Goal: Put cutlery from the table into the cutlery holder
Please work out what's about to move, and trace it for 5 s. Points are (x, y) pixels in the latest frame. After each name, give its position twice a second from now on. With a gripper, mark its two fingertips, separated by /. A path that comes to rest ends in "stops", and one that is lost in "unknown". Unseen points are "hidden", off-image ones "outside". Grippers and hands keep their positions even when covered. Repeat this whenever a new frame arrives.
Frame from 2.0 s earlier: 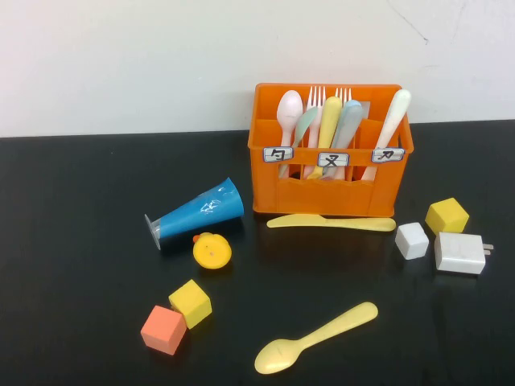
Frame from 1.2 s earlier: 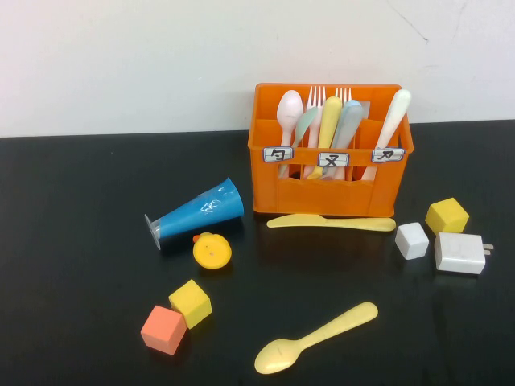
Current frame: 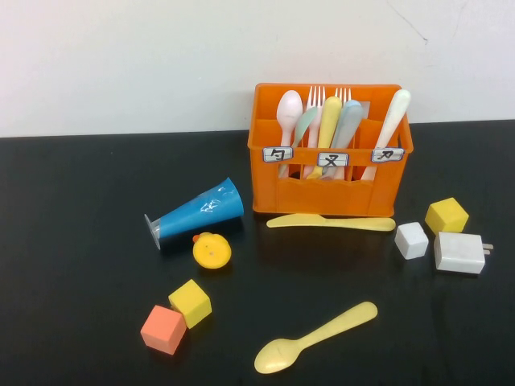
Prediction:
yellow plastic spoon: (314, 339) (314, 339) (314, 339) (314, 339) (308, 336) (278, 318) (248, 300) (303, 131) (281, 35) hidden hidden
robot's right gripper: outside outside (426, 327)/(415, 308) (340, 358)/(316, 325) (330, 355)/(309, 325) (323, 350)/(317, 340) (252, 331)/(254, 320) (297, 149)/(308, 143) (281, 38)/(292, 33) (257, 71)/(273, 64) (242, 113)/(263, 97)

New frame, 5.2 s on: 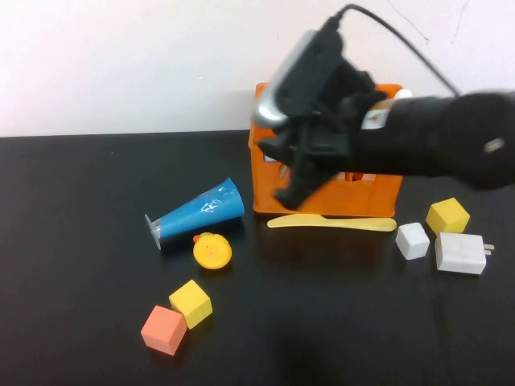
yellow plastic spoon: hidden (291, 155) (291, 155) (294, 156) (300, 157) stops
yellow plastic knife: (331, 223) (331, 223) (331, 223) (334, 223) (338, 223) stops
robot's right gripper: (267, 144)/(278, 130) (381, 228)/(387, 202) (367, 251)/(368, 225) (353, 249)/(354, 230) (349, 226)/(350, 221) (349, 224)/(349, 221) (345, 228)/(346, 225) (348, 236)/(349, 234) (475, 173)/(475, 172) outside outside

